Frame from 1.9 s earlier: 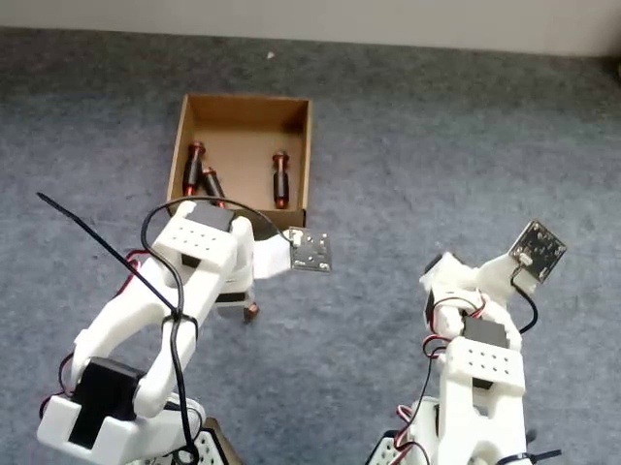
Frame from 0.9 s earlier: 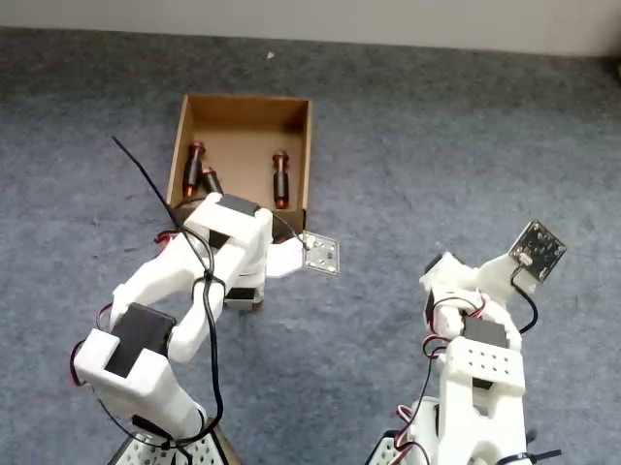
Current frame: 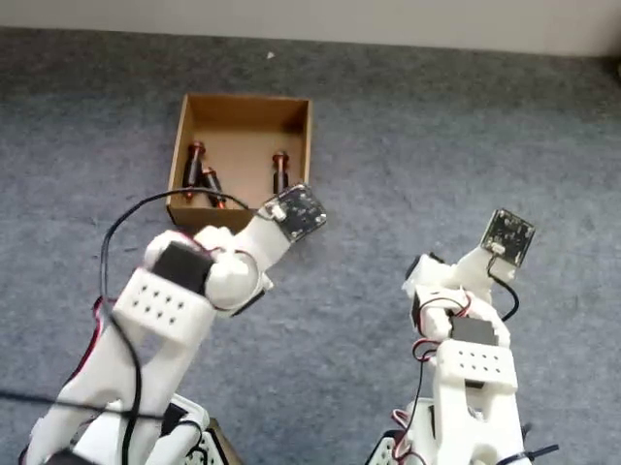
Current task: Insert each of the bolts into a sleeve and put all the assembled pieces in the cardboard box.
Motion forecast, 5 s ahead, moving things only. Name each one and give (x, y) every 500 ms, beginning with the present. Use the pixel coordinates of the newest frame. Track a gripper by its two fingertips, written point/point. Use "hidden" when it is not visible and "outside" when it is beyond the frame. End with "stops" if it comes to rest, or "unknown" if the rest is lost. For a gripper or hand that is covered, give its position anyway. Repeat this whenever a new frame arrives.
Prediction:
copper bolt: hidden hidden (247, 232) (256, 236) (266, 240) (263, 241) (250, 240) (258, 242) (268, 249) (281, 259) (298, 273)
black sleeve: (436, 260) (383, 258) (322, 263) (299, 272) (286, 283) (283, 281) (286, 272) (287, 272) (288, 272) (289, 273) (298, 275)
left gripper: (231, 260)/(239, 267) (236, 235)/(248, 238) (226, 222)/(248, 217) (232, 221)/(257, 216) (242, 224)/(267, 220) (238, 226)/(263, 221) (225, 228)/(250, 221) (229, 226)/(256, 220) (242, 231)/(268, 227) (255, 240)/(286, 243) (229, 256)/(287, 271)
right gripper: (419, 259)/(439, 260) (370, 257)/(391, 258) (310, 263)/(332, 254) (288, 277)/(309, 259) (275, 292)/(296, 267) (270, 290)/(292, 266) (271, 277)/(294, 258) (271, 277)/(295, 258) (272, 277)/(295, 257) (274, 279)/(297, 257) (286, 279)/(309, 258)

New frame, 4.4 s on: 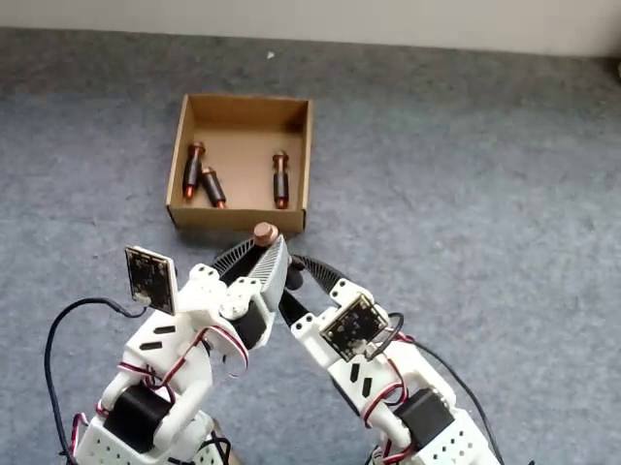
copper bolt: (279, 256) (289, 273) (336, 271) (330, 233) (294, 158) (257, 177) (226, 181) stops
black sleeve: (289, 272) (288, 275) (336, 273) (330, 235) (294, 159) (258, 183) (228, 185) stops
assembled bolt and sleeve: (280, 179) (280, 179) (280, 179) (280, 179) (280, 179) (278, 176) (245, 184) stops
left gripper: (257, 237)/(281, 235) (246, 253)/(305, 275) (158, 267)/(214, 255) (139, 295)/(177, 300) (141, 293)/(176, 294) (141, 293)/(176, 294) (136, 289)/(158, 292) (139, 284)/(158, 288) stops
right gripper: (274, 278)/(296, 257) (277, 282)/(300, 258) (324, 268)/(346, 260) (316, 232)/(340, 225) (280, 161)/(304, 151) (274, 165)/(309, 147) (255, 219)/(281, 202) (220, 268)/(244, 242) (219, 274)/(241, 245) (224, 274)/(241, 248) (235, 275)/(248, 257)

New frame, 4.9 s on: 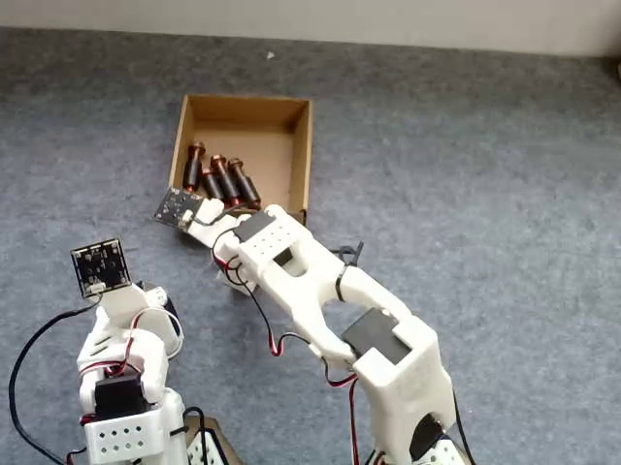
left gripper: (139, 284)/(158, 288) (138, 282)/(157, 286) (137, 280)/(156, 284) (137, 278)/(155, 282) (137, 277)/(156, 282) (145, 271)/(162, 275) (162, 256)/(177, 259) (179, 241)/(192, 243) (212, 240)/(229, 247) (249, 241)/(270, 255) (265, 245)/(285, 259)
right gripper: (229, 270)/(242, 253) (259, 292)/(272, 276) (289, 313)/(302, 299) (318, 334)/(332, 322) (318, 334)/(331, 321) (324, 321)/(340, 311) (342, 292)/(361, 287) (360, 262)/(383, 263) (365, 254)/(389, 256) stops

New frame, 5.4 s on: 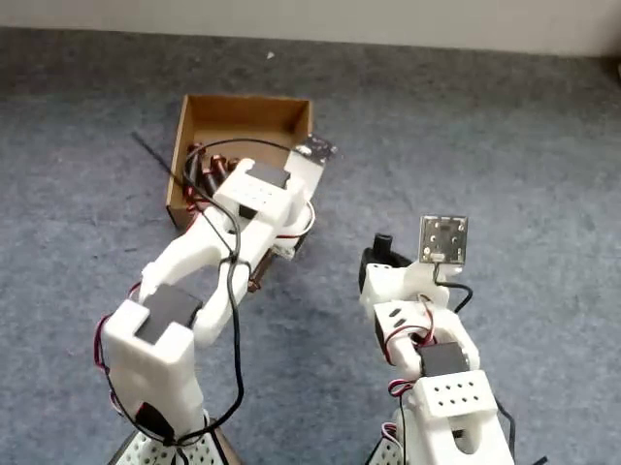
copper bolt: (269, 263) (255, 263) (222, 237) (231, 236) (225, 242) (219, 248) stops
left gripper: (266, 249)/(282, 259) (251, 245)/(266, 252) (205, 215)/(223, 211) (204, 208)/(235, 185) (195, 219)/(241, 200) (186, 231)/(246, 215) (182, 232)/(230, 231) (178, 232)/(213, 246) (200, 234)/(219, 255) (223, 235)/(224, 264) (228, 242)/(230, 268)

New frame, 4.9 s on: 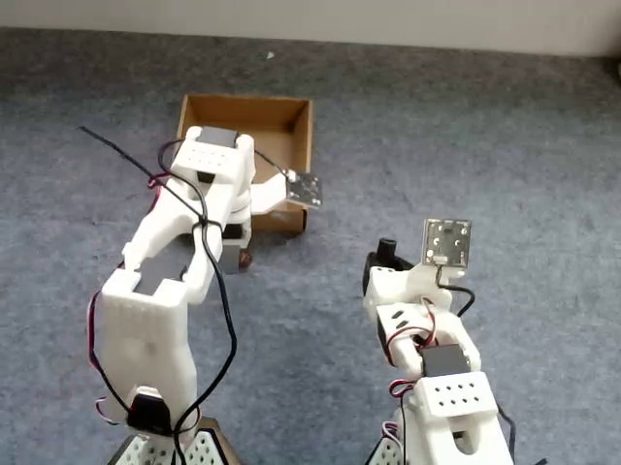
left gripper: (227, 242)/(229, 271) (232, 241)/(235, 257) (234, 242)/(239, 263) (236, 242)/(241, 264) (237, 242)/(244, 269) (237, 241)/(244, 269) (238, 238)/(244, 258) (230, 234)/(237, 255) (228, 235)/(234, 256) (232, 238)/(238, 256) (237, 241)/(243, 254)

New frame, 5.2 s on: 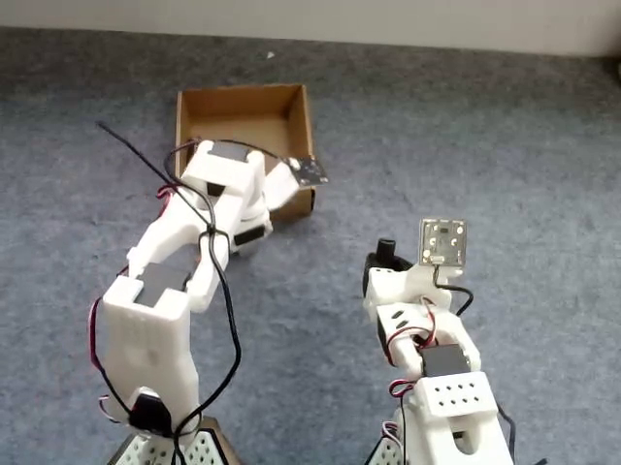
copper bolt: (223, 251) hidden (230, 202) (244, 209) (261, 218) (264, 218) (266, 223) (273, 229) (305, 230) (320, 240) (328, 251)
black sleeve: (386, 252) (378, 253) (343, 268) (302, 261) (284, 258) (280, 257) (274, 263) (279, 252) (306, 235) (320, 242) (328, 252)
left gripper: (240, 242)/(244, 254) (231, 225)/(241, 232) (219, 195)/(240, 195) (230, 194)/(252, 195) (247, 199)/(269, 202) (250, 198)/(272, 201) (254, 202)/(276, 205) (261, 207)/(283, 212) (247, 210)/(283, 222) (193, 246)/(240, 256) (142, 281)/(198, 288)
right gripper: (372, 255)/(395, 258) (365, 257)/(387, 258) (330, 274)/(352, 271) (289, 267)/(311, 257) (271, 264)/(293, 250) (268, 265)/(289, 250) (263, 272)/(284, 255) (268, 259)/(289, 244) (292, 236)/(317, 228) (306, 243)/(330, 238) (314, 256)/(338, 251)

